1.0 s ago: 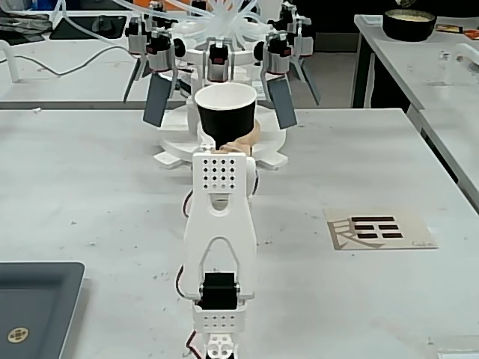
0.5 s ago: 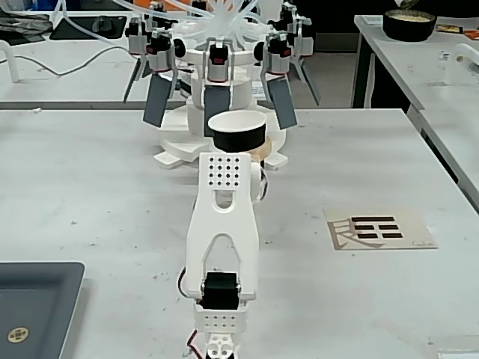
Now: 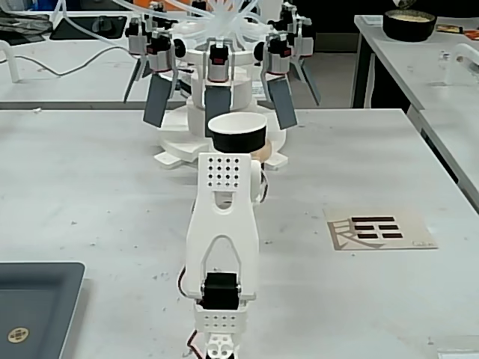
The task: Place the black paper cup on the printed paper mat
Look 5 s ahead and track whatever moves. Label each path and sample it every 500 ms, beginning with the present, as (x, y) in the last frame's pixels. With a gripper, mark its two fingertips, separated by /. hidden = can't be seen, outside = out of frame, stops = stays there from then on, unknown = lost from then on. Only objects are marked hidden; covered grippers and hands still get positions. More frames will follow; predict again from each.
black paper cup: (237, 148) (225, 131) (226, 134) (241, 139) (295, 155) (338, 166) (365, 170) (385, 176) (387, 185) (384, 194) (382, 194)
gripper: (245, 148)/(241, 148) (229, 134)/(226, 133) (229, 136)/(225, 136) (242, 142)/(240, 142) (303, 151)/(300, 150) (350, 165)/(347, 164) (375, 167)/(372, 166) (386, 173)/(384, 172) (388, 184)/(386, 183) (386, 193)/(381, 191) (399, 194)/(362, 176)

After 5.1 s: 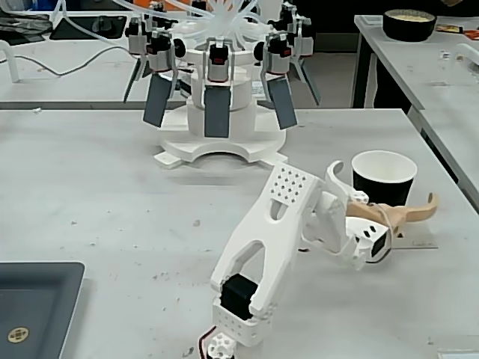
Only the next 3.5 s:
gripper: (406, 196)/(364, 175) (401, 192)/(353, 167) (374, 173)/(331, 153) (324, 159)/(293, 147) (260, 143)/(236, 138) (226, 121)/(205, 119) (214, 118)/(200, 117) (214, 121)/(208, 120)

